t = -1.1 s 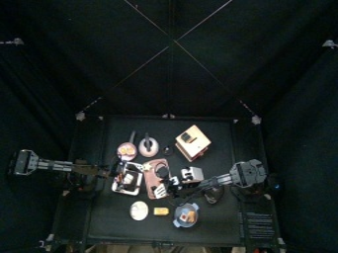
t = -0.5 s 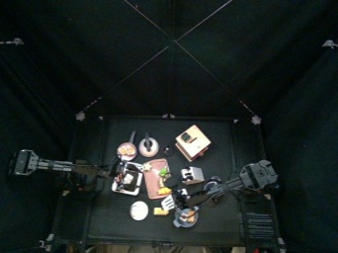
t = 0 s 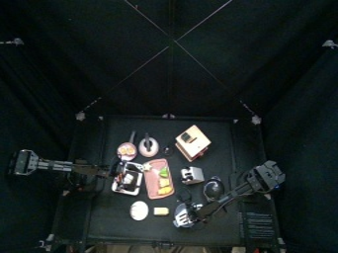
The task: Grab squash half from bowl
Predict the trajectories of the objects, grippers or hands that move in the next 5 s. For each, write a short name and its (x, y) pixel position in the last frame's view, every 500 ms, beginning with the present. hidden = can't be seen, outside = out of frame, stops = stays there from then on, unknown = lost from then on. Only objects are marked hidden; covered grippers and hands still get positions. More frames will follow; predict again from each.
robot's right gripper: (184, 217) (192, 219) (190, 218) (190, 217) (190, 217) (189, 216) (188, 214) (189, 216) stops

